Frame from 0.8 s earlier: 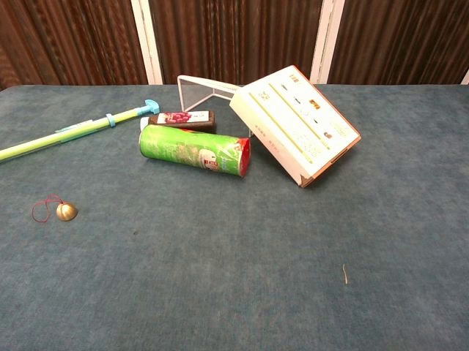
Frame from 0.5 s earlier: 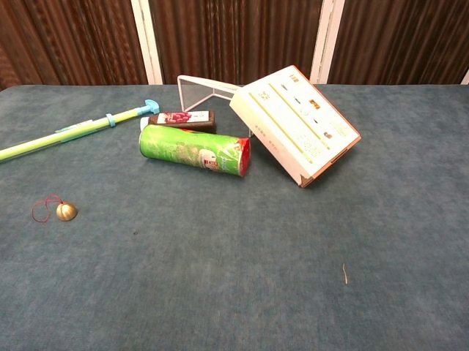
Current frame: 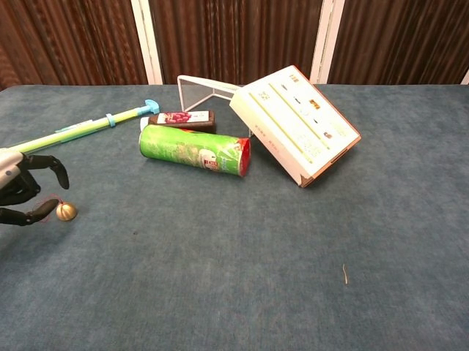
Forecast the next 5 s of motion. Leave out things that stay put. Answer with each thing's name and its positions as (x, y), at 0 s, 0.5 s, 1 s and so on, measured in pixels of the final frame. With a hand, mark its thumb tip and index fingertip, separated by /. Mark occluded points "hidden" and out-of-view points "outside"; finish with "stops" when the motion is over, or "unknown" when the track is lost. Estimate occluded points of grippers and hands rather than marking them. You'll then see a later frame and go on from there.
small golden bell with red string: (66, 211) (66, 211) (66, 211) (67, 211) (67, 211) (67, 211) (67, 211) (67, 211) (67, 211) (66, 211) (57, 191)
robot hand: (56, 201)/(66, 187) (64, 204)/(74, 193) (62, 206)/(69, 197) (64, 207)/(70, 200) (64, 207)/(67, 202) (61, 206)/(66, 200) (61, 207)/(65, 201) (61, 207)/(64, 202) (61, 207)/(64, 203) (61, 204)/(64, 201) (51, 184)/(54, 180)

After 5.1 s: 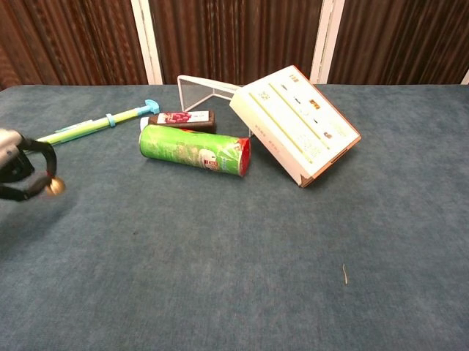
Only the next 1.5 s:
small golden bell with red string: (55, 186) (38, 176) (52, 198) (57, 219)
robot hand: (49, 179)/(51, 175) (32, 170)/(34, 166) (48, 191)/(50, 188) (54, 202)/(73, 183)

